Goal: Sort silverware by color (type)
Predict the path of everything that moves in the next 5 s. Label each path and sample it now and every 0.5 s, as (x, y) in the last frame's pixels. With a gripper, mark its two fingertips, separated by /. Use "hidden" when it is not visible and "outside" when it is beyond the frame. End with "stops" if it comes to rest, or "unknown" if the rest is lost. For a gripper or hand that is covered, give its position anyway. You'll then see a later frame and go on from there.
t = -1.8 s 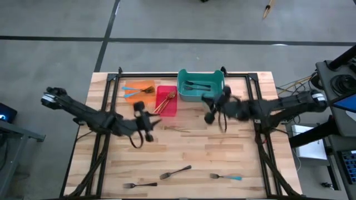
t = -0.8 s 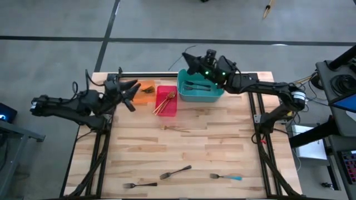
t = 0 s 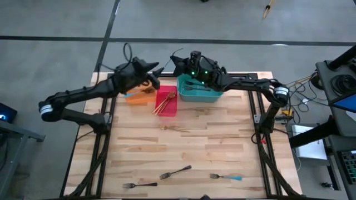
blue-handled fork: (170, 60) (167, 58) (164, 57) (161, 74) (163, 82) (167, 82) (168, 82) (168, 81) (169, 81) (172, 80) (173, 80)
robot's left gripper: (159, 63)/(163, 68) (165, 63)/(166, 65) (162, 61)/(162, 61) (154, 83)/(154, 83) (161, 87)/(161, 87) (164, 86)/(164, 86) (165, 86)/(165, 86) (164, 81)/(165, 84) (160, 78)/(164, 83) (159, 77)/(163, 83) (170, 73)/(174, 79)
robot's right gripper: (172, 56)/(172, 56) (171, 55)/(171, 55) (170, 56)/(171, 56) (177, 67)/(176, 65) (177, 76)/(176, 72) (176, 74)/(175, 71) (175, 71)/(175, 71) (176, 72)/(176, 72) (176, 73)/(177, 73) (179, 74)/(179, 74) (180, 73)/(180, 73)

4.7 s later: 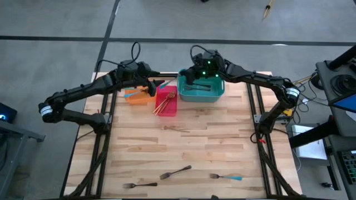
blue-handled fork: (173, 79) (173, 80) (173, 80) (173, 80) (164, 79) (148, 78) (146, 81) (142, 86) (138, 89) (140, 90) (141, 91)
robot's left gripper: (160, 74)/(164, 80) (173, 74)/(177, 79) (175, 77)/(176, 80) (176, 78)/(176, 78) (168, 79)/(168, 79) (151, 79)/(151, 79) (150, 81)/(150, 81) (144, 87)/(144, 87) (140, 90)/(140, 90) (139, 90)/(139, 91) (141, 86)/(142, 87)
robot's right gripper: (181, 73)/(181, 73) (180, 73)/(180, 73) (180, 74)/(180, 74) (180, 74)/(180, 74) (180, 72)/(184, 72) (188, 89)/(188, 86) (190, 80)/(190, 78) (196, 89)/(196, 88) (195, 87)/(195, 86) (195, 87)/(195, 86) (194, 92)/(194, 92)

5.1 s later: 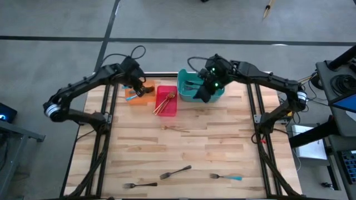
gold fork: (175, 129) (175, 129) (175, 129) (175, 129) (175, 129) (175, 128) (176, 128) (177, 111) (180, 84) (183, 71) (185, 73)
robot's left gripper: (142, 85)/(143, 86) (155, 87)/(156, 88) (159, 99)/(160, 100) (157, 101)/(158, 103) (154, 98)/(155, 99) (154, 93)/(155, 94) (150, 77)/(151, 78) (139, 72)/(140, 73) (152, 75)/(153, 76) (168, 69)/(170, 69) (184, 59)/(186, 60)
robot's right gripper: (194, 97)/(194, 97) (208, 119)/(209, 118) (183, 119)/(183, 118) (175, 128)/(176, 124) (175, 130)/(176, 126) (174, 130)/(175, 126) (174, 131)/(175, 129) (172, 126)/(172, 126) (181, 83)/(181, 83) (181, 70)/(182, 70) (181, 70)/(181, 70)

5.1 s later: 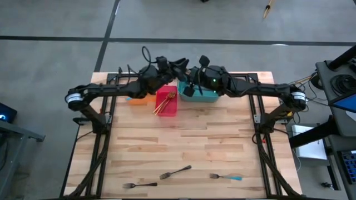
gold fork: (186, 73) (177, 80) (172, 85) (168, 97) (166, 98) (165, 99) (164, 99) (160, 100) (159, 102) (162, 101) (165, 102)
robot's left gripper: (185, 59)/(188, 60) (180, 57)/(182, 59) (146, 74)/(148, 77) (157, 101)/(158, 104) (163, 102)/(164, 105) (161, 91)/(163, 94) (166, 94)/(167, 95) (165, 99)/(165, 99) (158, 106)/(158, 106) (161, 105)/(161, 105) (163, 105)/(163, 105)
robot's right gripper: (181, 70)/(181, 70) (175, 79)/(175, 78) (170, 86)/(170, 86) (171, 88)/(171, 88) (170, 89)/(170, 89) (169, 89)/(169, 89) (169, 90)/(169, 90) (171, 87)/(173, 87) (183, 77)/(187, 76) (189, 76)/(192, 74) (190, 77)/(193, 75)

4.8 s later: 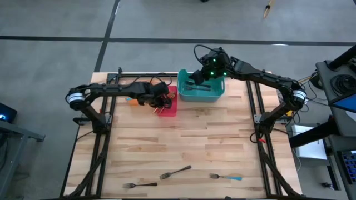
robot's left gripper: (162, 105)/(162, 105) (163, 105)/(163, 105) (161, 106)/(161, 106) (159, 105)/(161, 106) (157, 99)/(160, 101) (154, 96)/(157, 100) (157, 102)/(159, 107) (157, 102)/(160, 107) (157, 102)/(160, 107) (159, 97)/(161, 101) (158, 86)/(160, 91)
robot's right gripper: (189, 77)/(192, 75) (190, 78)/(193, 76) (190, 79)/(193, 76) (191, 79)/(194, 77) (191, 81)/(195, 79) (185, 78)/(189, 77) (195, 132)/(199, 131) (223, 165)/(225, 161) (226, 179)/(226, 174) (225, 174)/(225, 173) (212, 148)/(212, 148)

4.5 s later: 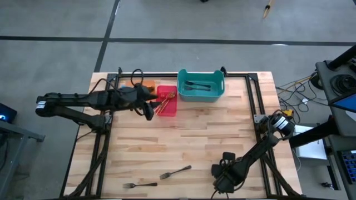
blue-handled fork: hidden hidden hidden (181, 70) (177, 63) (176, 65) (174, 75) (176, 78) (179, 78) (181, 76) (180, 69)
robot's left gripper: (159, 97)/(161, 101) (158, 86)/(160, 91) (155, 85)/(157, 91) (167, 78)/(171, 84) (176, 65)/(179, 68) (174, 65)/(174, 65) (169, 79)/(169, 79) (175, 80)/(175, 80) (176, 76)/(176, 76) (167, 64)/(171, 68) (177, 60)/(181, 67)
robot's right gripper: (225, 174)/(225, 173) (212, 148)/(212, 148) (185, 97)/(185, 97) (180, 69)/(180, 69) (177, 61)/(177, 61) (178, 61)/(179, 60) (188, 70)/(187, 67) (187, 71)/(186, 67) (187, 66)/(187, 66) (190, 64)/(190, 64) (189, 60)/(189, 60)

